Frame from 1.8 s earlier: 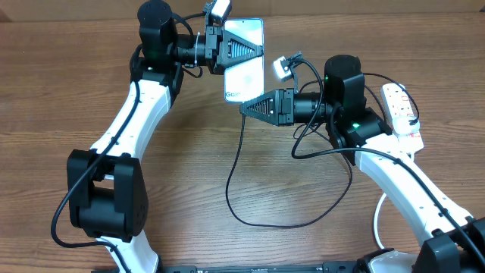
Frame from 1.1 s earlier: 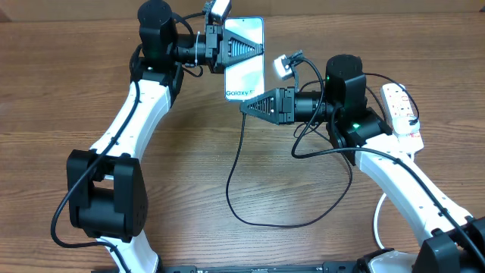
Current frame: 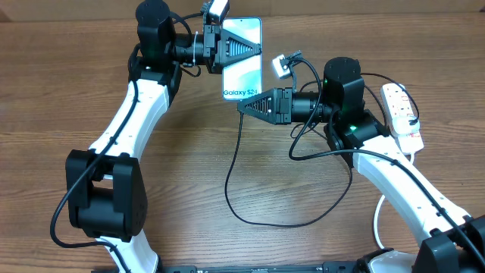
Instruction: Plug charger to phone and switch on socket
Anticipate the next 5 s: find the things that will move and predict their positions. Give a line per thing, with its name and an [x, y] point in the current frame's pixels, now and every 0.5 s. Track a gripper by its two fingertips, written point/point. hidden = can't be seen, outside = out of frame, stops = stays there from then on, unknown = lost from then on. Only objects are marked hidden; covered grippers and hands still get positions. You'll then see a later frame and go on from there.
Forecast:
Galaxy smartphone: [242, 59] [252, 70] [252, 72] [253, 76] [261, 80] [261, 80] [261, 80] [261, 80] [264, 82] [267, 88] [258, 101]
black charging cable: [319, 149] [319, 150] [319, 150] [318, 150] [319, 151] [319, 151] [319, 151] [319, 151] [319, 152] [319, 155] [316, 160]
robot's left gripper: [259, 52]/[259, 52] [267, 62]/[267, 62] [267, 64]/[267, 64] [269, 70]/[269, 70] [277, 75]/[277, 75] [277, 75]/[277, 75] [277, 75]/[277, 75] [277, 74]/[277, 74] [277, 67]/[278, 68] [243, 50]/[245, 50] [223, 60]/[226, 51]
robot's right gripper: [241, 105]/[241, 105] [239, 86]/[250, 87] [255, 92]/[268, 95] [256, 107]/[264, 100] [250, 106]/[257, 99] [253, 96]/[264, 89] [259, 97]/[262, 94] [260, 94]/[260, 94] [260, 93]/[260, 93] [265, 100]/[265, 100] [256, 115]/[256, 115]

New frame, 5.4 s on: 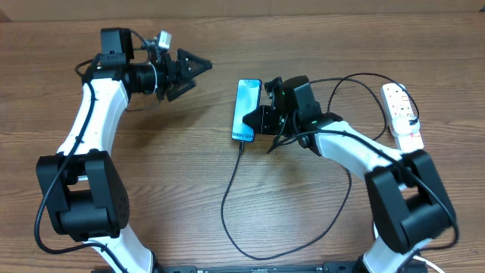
Galaxy smartphone: [246, 110] [230, 117] [225, 125] [224, 129] [223, 130] [221, 128] stops
robot's left gripper: [196, 82]/[208, 66] [178, 95]/[195, 82] [173, 98]/[192, 86] [173, 99]/[192, 87] [173, 99]/[192, 87] [172, 101]/[191, 89] [171, 101]/[190, 89] [171, 101]/[190, 89] [169, 103]/[189, 91] [177, 101]/[177, 101] [175, 102]/[178, 100]
robot's right gripper: [246, 120]/[246, 120] [231, 127]/[231, 127] [227, 135]/[227, 135] [225, 138]/[227, 138] [221, 137]/[230, 138] [216, 129]/[234, 132] [216, 127]/[235, 130] [214, 123]/[238, 126] [217, 119]/[242, 121] [231, 120]/[252, 123] [290, 113]/[314, 121]

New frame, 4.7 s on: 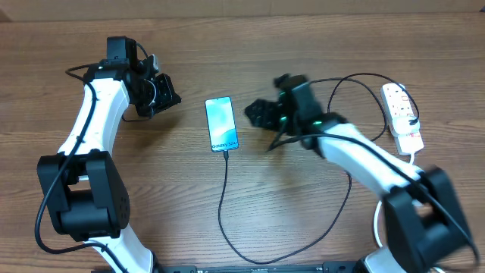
robot's left gripper: [177, 101]/[177, 101] [177, 101]/[177, 101] [172, 106]/[181, 101] [163, 113]/[191, 97] stops
robot's right gripper: [248, 112]/[267, 116] [312, 117]/[342, 128] [369, 122]/[396, 146] [433, 125]/[454, 159] [438, 136]/[458, 169] [427, 139]/[447, 170] [417, 135]/[439, 163] stops

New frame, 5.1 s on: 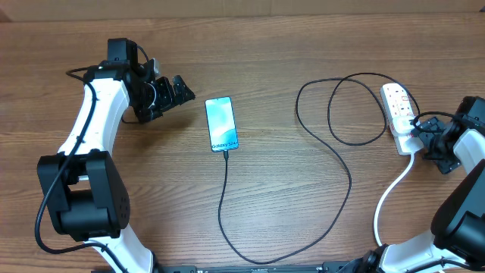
white power strip: [402, 119] [402, 119] [401, 119] [400, 118] [393, 118] [393, 118] [387, 116] stops
robot's right gripper: [418, 136]/[439, 161] [418, 136]/[438, 162] [422, 139]/[442, 166] [417, 140]/[439, 167] [410, 135]/[433, 163] [406, 134]/[428, 161] [400, 132]/[424, 157] [397, 134]/[420, 160] [394, 137]/[417, 163] [404, 133]/[427, 161] [409, 127]/[432, 156]

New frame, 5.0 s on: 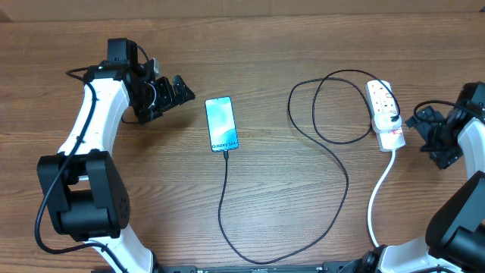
robot's left gripper: [163, 113]/[191, 97] [163, 113]/[191, 97] [163, 113]/[191, 97] [163, 113]/[191, 97] [163, 113]/[191, 97] [163, 113]/[191, 97] [163, 113]/[191, 97] [163, 113]/[191, 97] [163, 113]/[191, 97] [163, 113]/[191, 97] [148, 90]/[180, 77]
robot's right gripper: [409, 127]/[432, 156] [397, 135]/[418, 161] [397, 138]/[420, 165] [394, 121]/[421, 139] [396, 119]/[419, 131] [386, 114]/[418, 129] [363, 112]/[391, 118] stops

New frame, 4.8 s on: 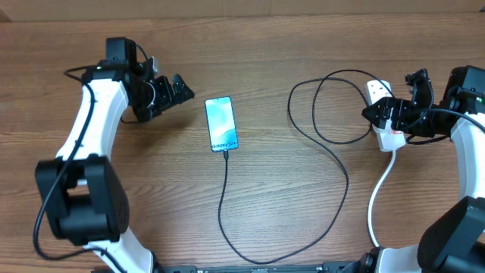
robot's left gripper: [161, 109]/[189, 94] [128, 82]/[167, 73] [117, 94]/[159, 84] [134, 117]/[170, 110] [128, 111]/[171, 123] [142, 139]/[181, 152] [138, 158]/[176, 161] [133, 159]/[172, 161] stops
robot's right gripper: [364, 113]/[393, 119] [364, 113]/[393, 119] [364, 113]/[393, 119] [364, 113]/[393, 119] [364, 113]/[393, 119] [364, 113]/[393, 119] [364, 113]/[393, 119] [364, 113]/[393, 119] [364, 113]/[393, 119] [364, 113]/[393, 119] [373, 106]/[406, 108]

